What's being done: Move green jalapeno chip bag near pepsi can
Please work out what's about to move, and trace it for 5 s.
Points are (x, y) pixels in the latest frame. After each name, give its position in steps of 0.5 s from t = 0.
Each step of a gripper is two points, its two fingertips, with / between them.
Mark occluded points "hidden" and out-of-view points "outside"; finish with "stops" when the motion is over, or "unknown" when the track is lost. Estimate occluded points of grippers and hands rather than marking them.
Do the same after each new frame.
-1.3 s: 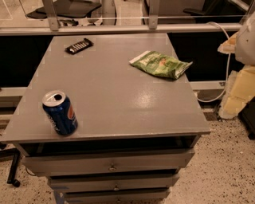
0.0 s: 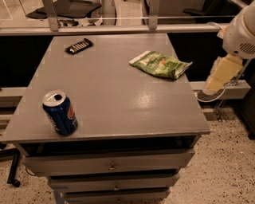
green jalapeno chip bag: (160, 65) (160, 65) (160, 65) (160, 65) (160, 65) (159, 63) (159, 61) (158, 57) (154, 52) (137, 58) (124, 67)
robot gripper with yellow fingers: (218, 35)/(207, 92) (214, 34)/(196, 80) (202, 37)/(180, 73) (193, 45)/(172, 74) (184, 52)/(166, 75) (177, 57)/(166, 71) (169, 62)/(167, 66) (168, 55)/(168, 59) (165, 50)/(165, 53) (150, 56)/(150, 59) (139, 63)/(139, 66)

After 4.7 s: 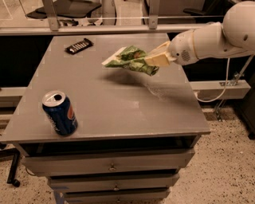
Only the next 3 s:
green jalapeno chip bag: (131, 61) (120, 69) (108, 76) (95, 82) (88, 86) (90, 95) (95, 102)
robot gripper with yellow fingers: (145, 57)/(145, 61) (135, 65)/(136, 69) (125, 72)/(125, 76) (112, 77)/(112, 80) (104, 81)/(104, 84) (101, 80)/(101, 92) (105, 71)/(102, 106)

